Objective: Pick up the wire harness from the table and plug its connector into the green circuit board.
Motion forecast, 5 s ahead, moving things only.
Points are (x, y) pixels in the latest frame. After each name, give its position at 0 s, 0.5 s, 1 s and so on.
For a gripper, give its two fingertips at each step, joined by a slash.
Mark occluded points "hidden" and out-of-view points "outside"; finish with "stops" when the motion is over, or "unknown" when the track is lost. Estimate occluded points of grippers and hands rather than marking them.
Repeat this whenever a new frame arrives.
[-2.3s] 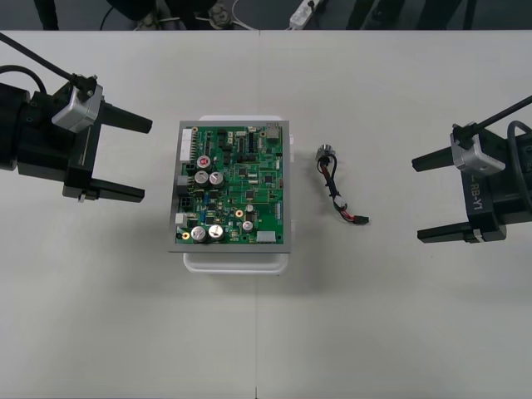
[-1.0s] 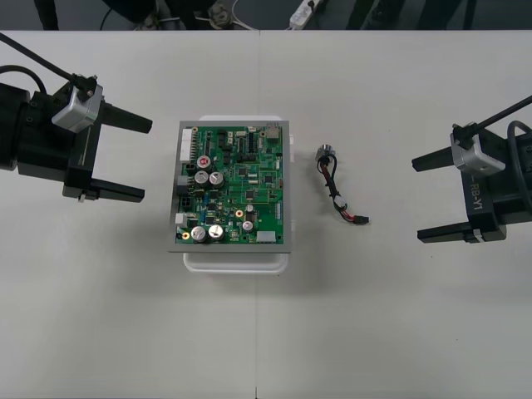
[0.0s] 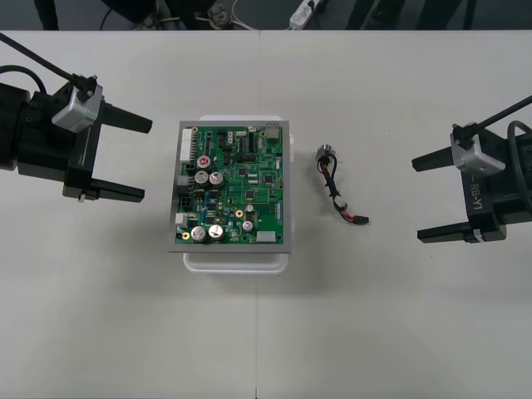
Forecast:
robot's left gripper: (139, 196)/(147, 135) (139, 196)/(148, 136) (138, 197)/(148, 135) (140, 181)/(151, 117) (157, 183)/(174, 119) (181, 170)/(193, 112) (216, 150)/(225, 90) (228, 138)/(236, 75) (238, 137)/(244, 73) stops
robot's right gripper: (417, 229)/(412, 167) (412, 230)/(407, 166) (415, 226)/(412, 163) (412, 224)/(411, 164) (403, 222)/(403, 163) (391, 222)/(396, 166) (384, 227)/(386, 172) (387, 229)/(386, 174) (387, 228)/(386, 175) (378, 232)/(378, 181) (370, 234)/(371, 185)

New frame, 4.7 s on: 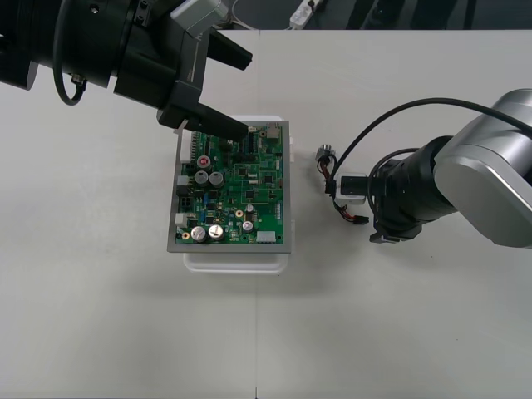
wire harness: (337, 186) (337, 186) (337, 186) (337, 186) (337, 186) (337, 186) (336, 186) (336, 185) (334, 181) (339, 179) (345, 167)
robot's right gripper: (373, 232)/(374, 183) (366, 239)/(367, 192) (363, 243)/(363, 196) (364, 243)/(365, 196) (365, 240)/(366, 194) (365, 237)/(365, 197) (364, 219)/(364, 215) (364, 219)/(364, 215) (362, 215)/(362, 210) (367, 212)/(367, 208) (377, 194)/(377, 190)

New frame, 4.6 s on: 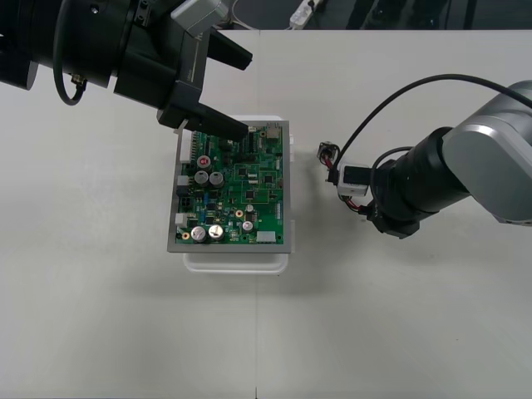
wire harness: (340, 179) (346, 165) (352, 150) (367, 147) (366, 141) (369, 138) (377, 147) (385, 156) (385, 170) (368, 214) (342, 221)
robot's left gripper: (240, 137)/(246, 73) (240, 137)/(246, 73) (240, 137)/(246, 74) (240, 137)/(246, 74) (240, 137)/(246, 74) (240, 137)/(246, 74) (240, 137)/(246, 74) (240, 137)/(246, 74) (242, 139)/(249, 76) (232, 142)/(248, 76) (185, 130)/(210, 66)
robot's right gripper: (370, 212)/(370, 208) (379, 189)/(379, 185) (385, 174)/(385, 170) (399, 173)/(399, 168) (401, 174)/(400, 171) (412, 170)/(409, 169) (429, 170)/(425, 170) (439, 175)/(433, 175) (437, 202)/(431, 203) (424, 248)/(418, 249) (398, 253)/(392, 254)

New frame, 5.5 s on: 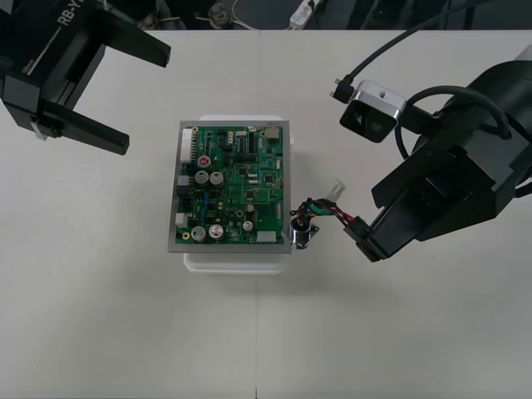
wire harness: (325, 220) (292, 229) (253, 228) (249, 209) (259, 202) (254, 198) (254, 205) (248, 210) (246, 216) (245, 219) (246, 222)
robot's left gripper: (125, 145)/(164, 69) (87, 152)/(130, 68) (46, 186)/(105, 93) (27, 193)/(95, 94) (25, 193)/(94, 93) (23, 195)/(94, 95) (20, 196)/(92, 94) (18, 197)/(92, 95) (22, 210)/(104, 111) (43, 220)/(129, 124) (66, 227)/(157, 129)
robot's right gripper: (373, 248)/(369, 250) (345, 261)/(341, 262) (296, 260)/(293, 261) (288, 234)/(286, 237) (312, 223)/(309, 227) (302, 212)/(299, 216) (303, 223)/(300, 227) (301, 224)/(298, 228) (301, 238)/(298, 242) (300, 240)/(297, 244) (302, 247)/(298, 251)

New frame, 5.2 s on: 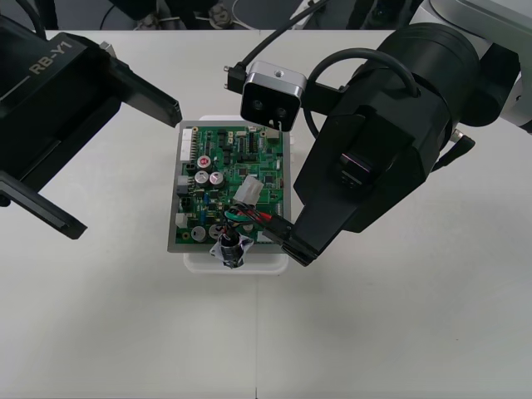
wire harness: (246, 224) (246, 224) (246, 224) (246, 224) (246, 224) (245, 224) (245, 224) (245, 224) (245, 224) (244, 229) (242, 237)
robot's left gripper: (75, 226)/(167, 129) (84, 263)/(185, 166) (120, 267)/(215, 169) (158, 259)/(244, 159) (176, 268)/(262, 163) (195, 284)/(278, 177) (199, 297)/(284, 185) (204, 296)/(284, 186) (204, 298)/(284, 189) (227, 271)/(269, 215) (256, 238)/(257, 236)

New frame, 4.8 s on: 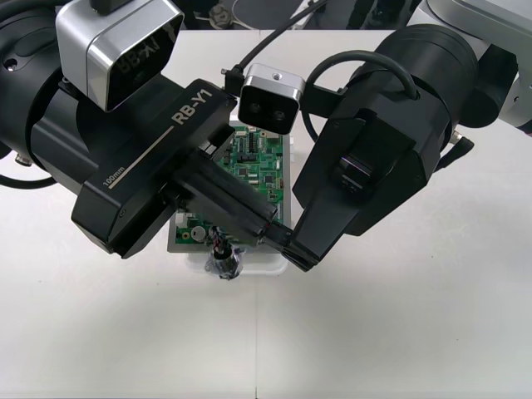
wire harness: (242, 237) (242, 237) (241, 237) (239, 237) (229, 234) (218, 232) (200, 232) (146, 247) (132, 235) (119, 223) (105, 211)
robot's left gripper: (256, 238)/(257, 236) (256, 238)/(257, 236) (257, 238)/(258, 236) (257, 238)/(258, 236) (256, 238)/(257, 237) (241, 236)/(242, 234) (192, 219)/(194, 217) (132, 229)/(133, 228) (93, 211)/(95, 209) (87, 219)/(88, 217) (85, 186)/(86, 185)
robot's right gripper: (303, 254)/(299, 258) (303, 255)/(299, 258) (317, 241)/(289, 268) (322, 236)/(286, 270) (326, 233)/(282, 262) (326, 227)/(280, 260) (321, 210)/(279, 248) (305, 183)/(279, 217) (322, 183)/(284, 197) (327, 200)/(297, 185) (325, 225)/(308, 179)

